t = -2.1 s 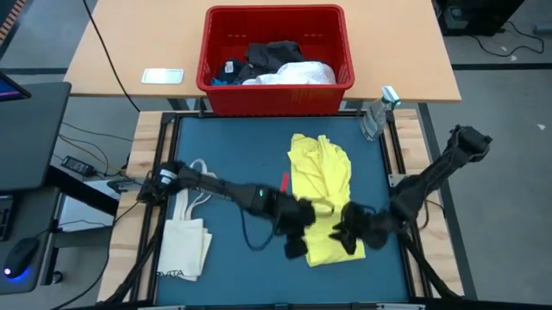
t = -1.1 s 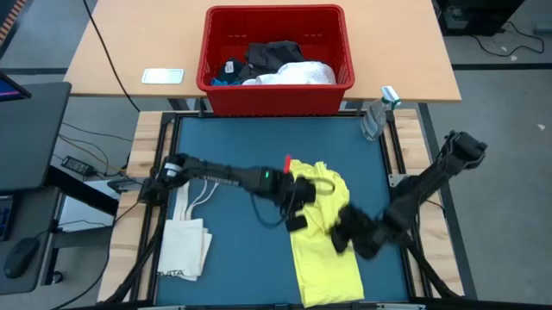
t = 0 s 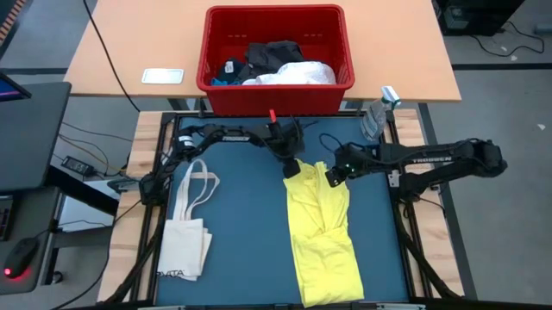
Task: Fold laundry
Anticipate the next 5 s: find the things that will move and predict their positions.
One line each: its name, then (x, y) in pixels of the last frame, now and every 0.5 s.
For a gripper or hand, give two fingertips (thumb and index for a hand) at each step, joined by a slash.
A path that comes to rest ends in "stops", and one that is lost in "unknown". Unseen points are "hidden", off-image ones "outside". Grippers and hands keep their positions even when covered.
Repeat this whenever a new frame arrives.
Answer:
yellow garment: (323, 235) (317, 235) (312, 232) (314, 231) (316, 228) (317, 226) (317, 226) (317, 226) (316, 225) (315, 223) (313, 208)
robot's left gripper: (294, 161)/(297, 169) (275, 175)/(275, 175) (270, 160)/(272, 161) (268, 164)/(272, 169) (290, 162)/(293, 167) (290, 207)/(290, 214) (306, 265)/(305, 275) (314, 279)/(310, 301) (315, 275)/(313, 295) (308, 277)/(308, 278) (302, 240)/(302, 240)
robot's right gripper: (331, 175)/(338, 171) (330, 177)/(336, 173) (312, 180)/(317, 175) (315, 182)/(316, 182) (326, 162)/(328, 161) (334, 195)/(336, 187) (350, 257)/(342, 242) (352, 287)/(345, 270) (348, 286)/(346, 269) (350, 281)/(349, 279) (343, 235)/(343, 233)

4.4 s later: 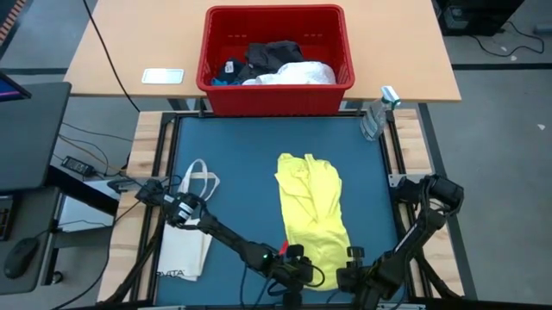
yellow garment: (315, 224) (313, 213) (309, 191) (302, 171) (301, 154) (313, 169) (324, 184) (343, 212) (347, 218) (347, 218) (345, 211)
robot's left gripper: (309, 277)/(309, 279) (304, 254)/(304, 254) (298, 184)/(298, 184) (287, 147)/(288, 147) (278, 124)/(281, 128) (277, 112)/(280, 116) (287, 133)/(289, 137) (302, 157)/(304, 161) (325, 178)/(328, 187) (334, 186)/(335, 196) (330, 181)/(330, 182)
robot's right gripper: (349, 283)/(348, 276) (347, 249)/(347, 248) (336, 182)/(336, 180) (322, 153)/(322, 152) (326, 137)/(333, 132) (301, 151)/(306, 148) (331, 197)/(333, 194) (356, 224)/(358, 221) (363, 198)/(366, 190) (361, 197)/(365, 188) (364, 191)/(364, 190)

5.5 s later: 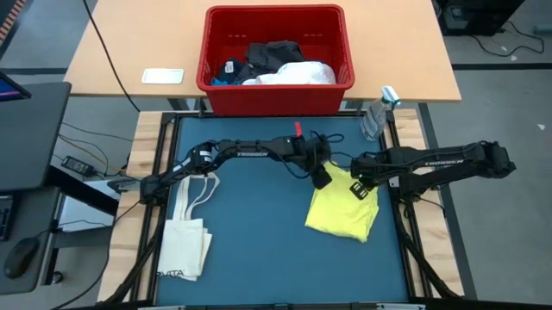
yellow garment: (343, 203) (343, 203) (355, 225) (359, 231) stops
white lace top: (292, 75) (292, 75) (292, 75) (292, 75) (292, 75) (292, 75) (292, 75) (289, 68) (276, 60) (241, 113) (266, 196)
human hand: outside outside outside outside (254, 272)/(242, 251) (269, 256)/(257, 236) (274, 249)/(263, 231) (269, 254)/(257, 233) (251, 285)/(234, 269) outside outside
robot's left gripper: (321, 169)/(323, 172) (320, 154)/(323, 159) (288, 122)/(292, 128) (252, 88)/(256, 93) (272, 49)/(275, 53) (286, 58)/(289, 62) (285, 70)/(288, 73) (289, 46)/(289, 46) (277, 13)/(277, 13) (244, 55)/(244, 55) (267, 149)/(267, 149)
robot's right gripper: (362, 184)/(365, 181) (336, 189)/(341, 185) (352, 225)/(355, 222) (322, 204)/(324, 199) (299, 138)/(301, 134) (291, 141)/(293, 139) (292, 138)/(294, 137) (292, 138)/(294, 137) (293, 135)/(295, 133) (295, 149)/(296, 147) (309, 170)/(311, 167)

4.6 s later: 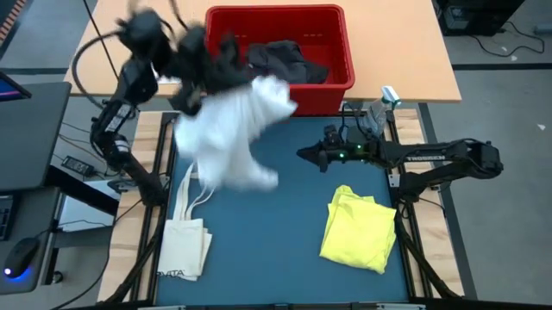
white lace top: (231, 132) (275, 212) (275, 201) stops
robot's left gripper: (250, 90)/(250, 90) (267, 154)/(267, 154) (248, 157)/(254, 166) (272, 182)/(272, 193) (272, 193)/(272, 203) (273, 195)/(274, 195) (279, 198)/(280, 198) (287, 193)/(287, 193) (290, 193)/(290, 194) (271, 180)/(272, 180) (266, 168)/(266, 168)
robot's right gripper: (297, 154)/(298, 151) (311, 175)/(313, 172) (314, 200)/(316, 192) (300, 207)/(302, 198) (301, 206)/(302, 203) (300, 206)/(300, 206) (301, 206)/(301, 205) (306, 201)/(306, 201) (307, 209)/(307, 209) (316, 210)/(317, 209) (296, 224)/(303, 210)

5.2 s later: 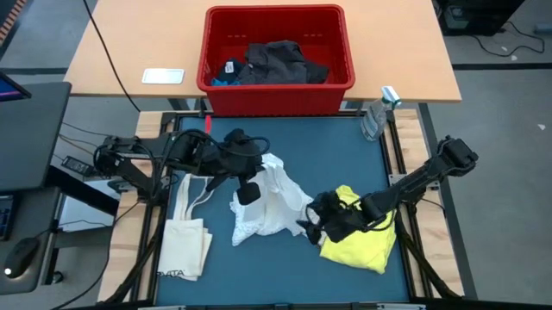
white lace top: (273, 202) (271, 202) (282, 213) (286, 219) (282, 219) (269, 206) (262, 201) (260, 201) (259, 201) (255, 194) (248, 180)
robot's left gripper: (265, 166)/(265, 167) (248, 158)/(248, 158) (227, 192)/(227, 193) (201, 256)/(201, 256) (221, 195)/(222, 195) (215, 167)/(215, 167) (195, 146)/(198, 148) (230, 146)/(234, 151) (274, 163)/(275, 167) (257, 152)/(261, 154) (230, 136)/(235, 138)
robot's right gripper: (295, 219)/(306, 204) (294, 206)/(295, 205) (334, 172)/(334, 171) (377, 206)/(376, 206) (330, 161)/(330, 161) (283, 127)/(283, 127) (288, 119)/(295, 110) (292, 183)/(298, 179) (304, 189)/(310, 187) (308, 161)/(310, 160) (306, 160)/(308, 159)

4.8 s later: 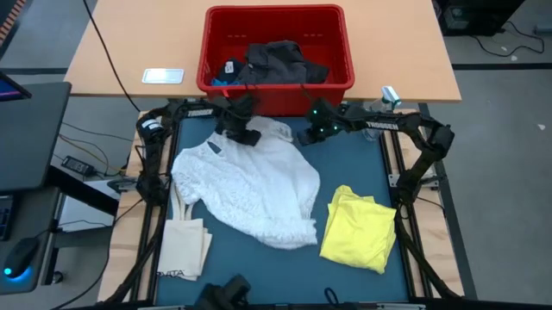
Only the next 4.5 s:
yellow garment: (359, 231) (359, 231) (362, 236) (373, 256) stops
white lace top: (250, 183) (245, 177) (245, 177) (245, 177) (245, 177) (245, 177) (253, 178) (265, 181) (273, 188) (279, 190)
robot's left gripper: (240, 141)/(244, 143) (234, 133)/(238, 136) (249, 140)/(252, 144) (258, 162)/(261, 166) (269, 192)/(269, 198) (294, 214)/(291, 227) (296, 221)/(296, 222) (297, 249)/(296, 250) (296, 246)/(295, 252) (287, 212)/(289, 219)
robot's right gripper: (303, 142)/(304, 142) (326, 194)/(328, 193) (346, 234)/(346, 234) (339, 245)/(340, 245) (308, 196)/(317, 193) (307, 187)/(313, 186) (320, 188)/(320, 188) (349, 158)/(350, 157) (342, 176)/(347, 171) (331, 188)/(335, 184)

